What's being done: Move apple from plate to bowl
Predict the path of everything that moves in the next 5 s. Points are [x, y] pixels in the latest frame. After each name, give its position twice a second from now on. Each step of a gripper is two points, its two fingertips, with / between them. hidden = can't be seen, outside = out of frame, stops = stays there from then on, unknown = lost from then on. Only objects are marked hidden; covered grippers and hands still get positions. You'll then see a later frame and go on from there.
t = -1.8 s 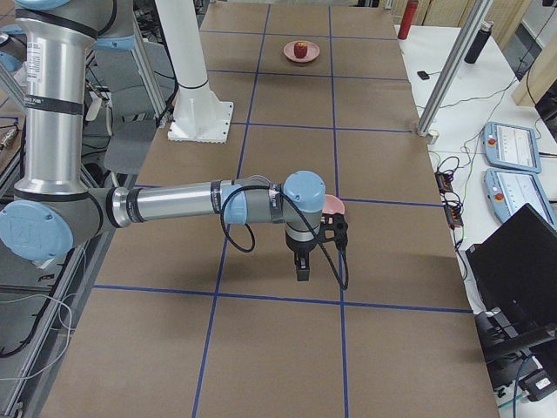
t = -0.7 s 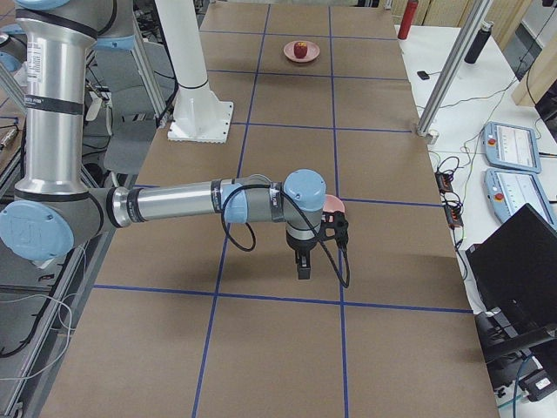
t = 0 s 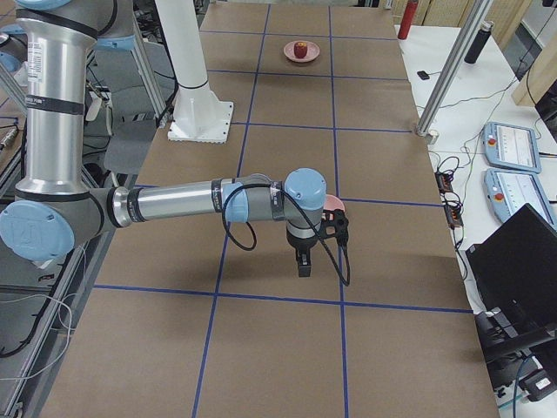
pink bowl: [327, 210] [327, 210] [327, 210] [327, 210] [327, 210] [327, 210] [327, 210] [328, 180] [329, 144] [329, 112] [324, 115]
robot's right gripper: [299, 241]/[303, 271] [300, 240]/[303, 269] [302, 233]/[306, 261] [312, 220]/[314, 245] [327, 207]/[327, 229] [326, 212]/[326, 232] [325, 221]/[324, 227] [327, 196]/[327, 197] [330, 147]/[330, 147] [324, 120]/[324, 121] [316, 120]/[316, 121]

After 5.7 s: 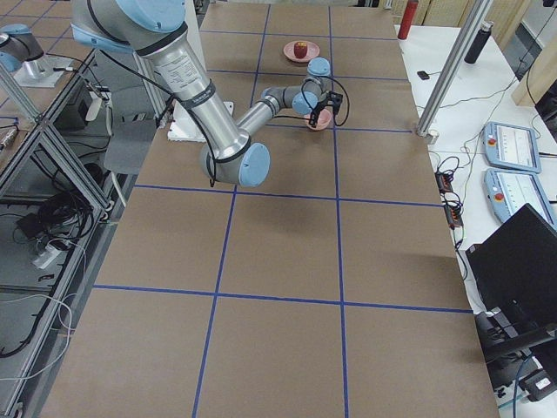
robot's left gripper: outside outside [310, 0]/[311, 7] [308, 22]/[310, 29] [305, 34]/[307, 43] [302, 38]/[304, 47] [300, 41]/[302, 50] [299, 43]/[301, 52] [299, 45]/[300, 53] [298, 42]/[299, 48] [303, 36]/[306, 43]
robot's right gripper: [315, 124]/[314, 127] [317, 114]/[313, 125] [320, 114]/[314, 131] [314, 141]/[309, 159] [312, 149]/[307, 166] stops

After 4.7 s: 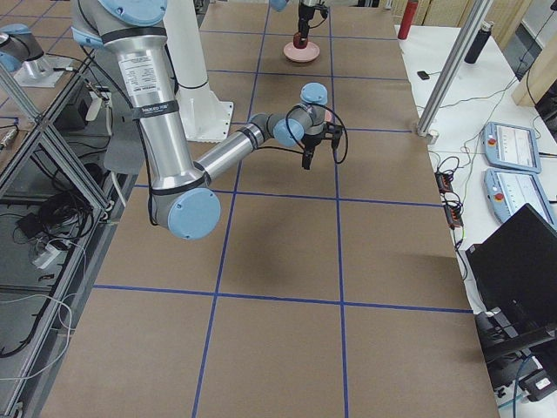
red apple: [300, 40] [308, 62] [316, 84] [321, 103] [319, 112] [319, 114] stops
robot's left gripper: [299, 37]/[301, 43] [304, 43]/[307, 50] [312, 75]/[317, 84] [319, 100]/[324, 109] [316, 109]/[320, 118] [315, 110]/[319, 119] [315, 109]/[320, 119] [316, 106]/[320, 116] [319, 76]/[324, 84] [324, 38]/[322, 47] [318, 9]/[314, 18]
robot's right gripper: [312, 150]/[307, 168] [311, 156]/[306, 174] [311, 175]/[308, 194] [310, 181]/[307, 201] [310, 181]/[307, 201] [309, 182]/[307, 201] [309, 181]/[307, 201] [310, 181]/[308, 201] [316, 183]/[315, 205] [322, 193]/[322, 216] [323, 198]/[323, 222]

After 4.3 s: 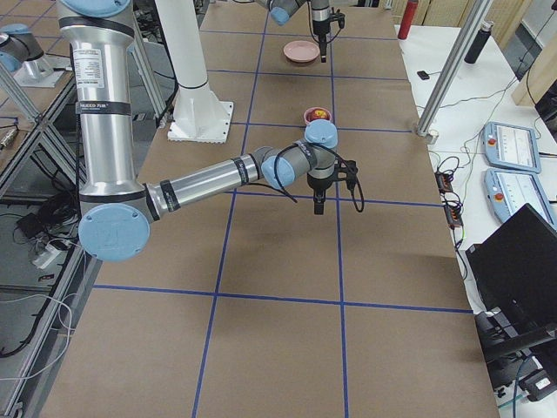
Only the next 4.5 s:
robot's left gripper: [323, 52]/[323, 61] [322, 18]/[319, 27] [311, 1]/[307, 9] outside/[304, 6] outside/[303, 6] outside/[306, 0] stops
robot's right gripper: [320, 190]/[319, 212] [323, 196]/[323, 220] [321, 200]/[321, 224] [320, 201]/[320, 225] [317, 204]/[319, 228] [313, 213]/[317, 238] [315, 220]/[320, 246] stops

